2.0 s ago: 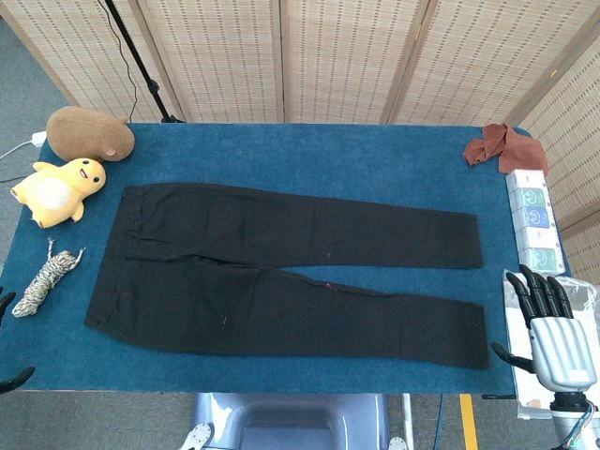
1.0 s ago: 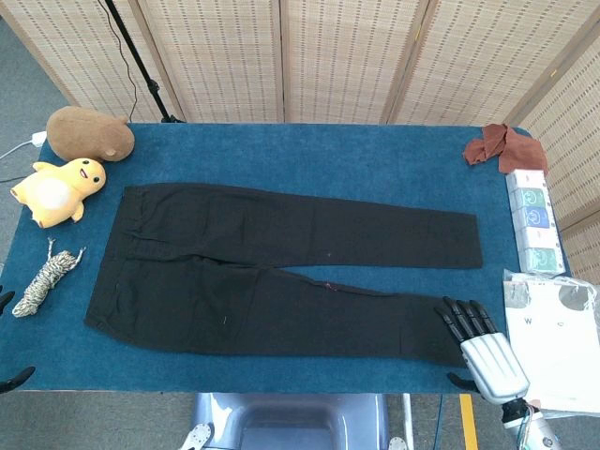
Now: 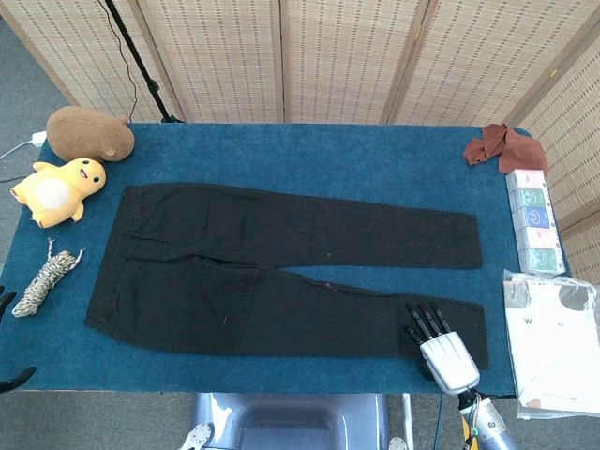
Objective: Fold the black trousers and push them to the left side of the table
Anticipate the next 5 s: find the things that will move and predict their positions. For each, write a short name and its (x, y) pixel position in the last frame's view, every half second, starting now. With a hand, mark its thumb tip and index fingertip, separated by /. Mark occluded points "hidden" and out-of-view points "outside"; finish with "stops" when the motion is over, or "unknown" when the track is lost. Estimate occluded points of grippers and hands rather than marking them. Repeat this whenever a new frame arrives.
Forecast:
left robot hand: (35, 368)/(15, 292) (37, 368)/(18, 292) (36, 369)/(16, 292) (38, 370)/(19, 294) (47, 367)/(40, 296) (63, 359)/(73, 296) (82, 342)/(100, 289) (93, 336)/(112, 287) (101, 327)/(120, 285) (104, 320)/(118, 290) (102, 314)/(111, 296)
right robot hand: (419, 367)/(406, 327) (416, 359)/(406, 323) (419, 354)/(410, 323) (419, 350)/(412, 327) (418, 347)/(412, 328) (419, 346)/(412, 327) (421, 344)/(415, 325) (423, 343)/(418, 323) stops

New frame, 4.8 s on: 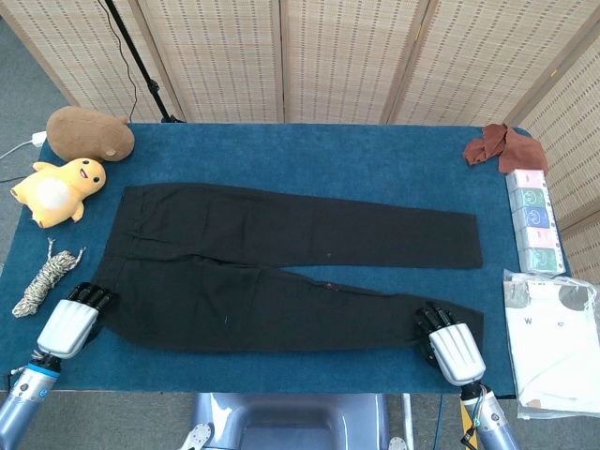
black trousers: (266, 272) (265, 268) (265, 261) (267, 248) (269, 237) (270, 230) (272, 229) (273, 228) (277, 230) (282, 231) (283, 231)
left robot hand: (104, 317)/(114, 297) (99, 309)/(106, 295) (96, 296)/(101, 286) (99, 265)/(104, 255) (113, 227)/(117, 212) (124, 204)/(125, 190) (131, 194)/(134, 180) (134, 193)/(137, 179) (138, 200)/(140, 177) (139, 229)/(141, 172) (129, 271)/(134, 218)
right robot hand: (424, 342)/(418, 323) (425, 336)/(420, 317) (426, 321)/(421, 304) (423, 281)/(418, 266) (424, 236)/(420, 222) (427, 219)/(424, 206) (432, 218)/(429, 200) (441, 227)/(439, 189) (460, 255)/(456, 200) (481, 274)/(485, 212) (488, 297)/(499, 235)

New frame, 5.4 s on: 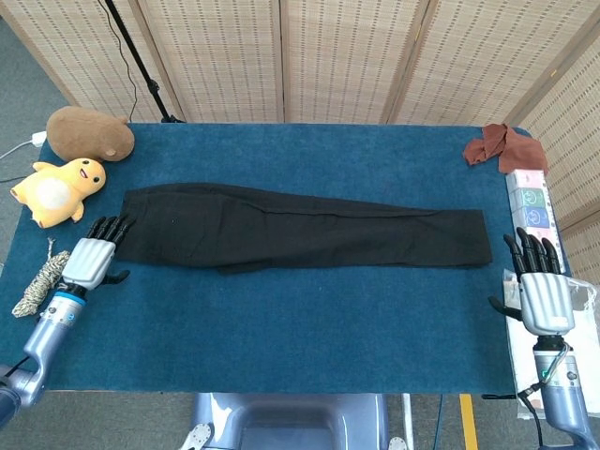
black trousers: (283, 231) (283, 231) (283, 231) (283, 231) (283, 231) (283, 231) (271, 236) (243, 245) (208, 250) (175, 250) (148, 241)
left robot hand: (129, 272)/(134, 219) (127, 264)/(130, 215) (130, 260)/(133, 208) (127, 247)/(130, 204) (127, 246)/(131, 227) (125, 241)/(128, 229) (98, 242)/(102, 229) (56, 253)/(60, 240) outside outside outside
right robot hand: (489, 298)/(504, 235) (491, 295)/(509, 234) (493, 296)/(512, 233) (492, 298)/(510, 235) (490, 299)/(508, 236) (488, 301)/(506, 236) (483, 303)/(498, 239) (478, 304)/(491, 241) stops

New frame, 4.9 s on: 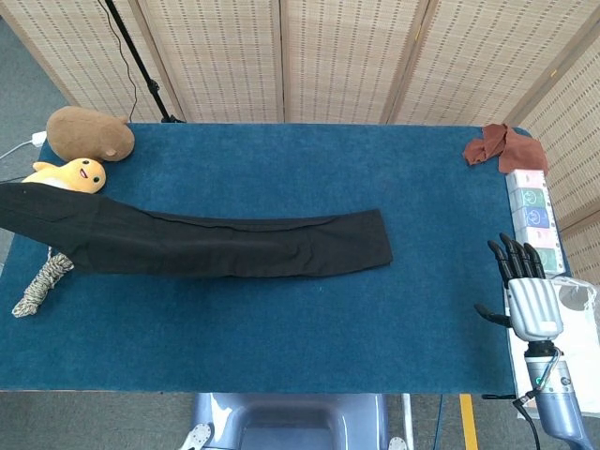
black trousers: (155, 241) (121, 242) (123, 244) (175, 245) (216, 249) (245, 249) (254, 248) (262, 246) stops
left robot hand: outside outside outside (63, 180)/(70, 157) (191, 174)/(201, 159) (270, 190)/(282, 178) (314, 206)/(329, 191) (318, 214)/(346, 180) (231, 240)/(258, 194) (175, 271)/(197, 224) (166, 283)/(187, 241)
right robot hand: (475, 305)/(488, 242) (473, 306)/(486, 242) (476, 305)/(489, 241) (484, 302)/(501, 238) (489, 301)/(511, 235) (490, 303)/(511, 236) (490, 303)/(512, 237) (487, 305)/(507, 239) (481, 308)/(497, 242) (474, 310)/(487, 245) (472, 310)/(485, 245)

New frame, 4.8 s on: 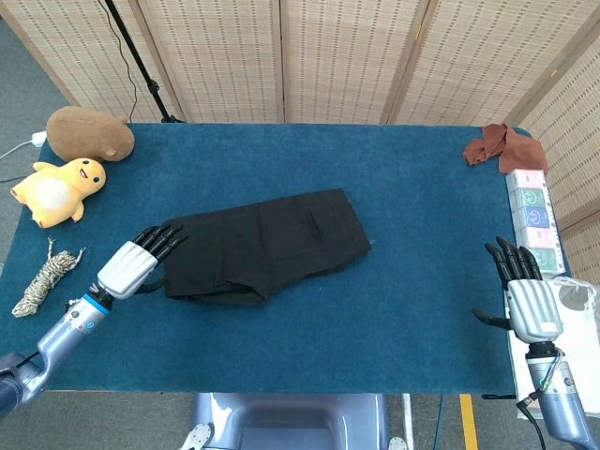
black trousers: (262, 246) (262, 246) (262, 246) (262, 246) (262, 246) (262, 246) (262, 247) (228, 257) (197, 280) (192, 285) (220, 268)
left robot hand: (168, 278)/(187, 236) (164, 290)/(188, 248) (169, 294)/(194, 254) (175, 289)/(195, 260) (177, 280)/(190, 261) (181, 275)/(190, 260) (187, 278)/(196, 266) (142, 288)/(151, 275) (112, 321)/(122, 308) (122, 311)/(133, 299) (203, 261)/(214, 246)

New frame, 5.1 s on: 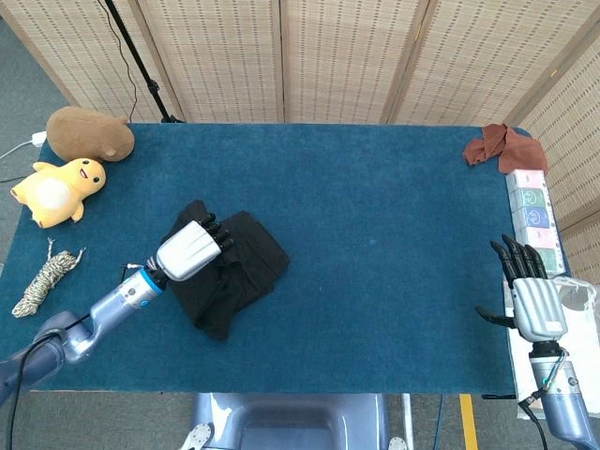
black trousers: (223, 266) (230, 268) (230, 268) (230, 268) (230, 268) (230, 268) (230, 268) (231, 268) (232, 268) (231, 261) (201, 207)
left robot hand: (223, 257)/(233, 242) (261, 253)/(282, 226) (209, 271)/(238, 233) (170, 298)/(196, 264) (180, 305)/(207, 273) (190, 294)/(218, 263) (194, 288)/(220, 262) (200, 283)/(218, 265) (208, 280)/(220, 267) (205, 265)/(216, 251) (172, 211)/(181, 197)

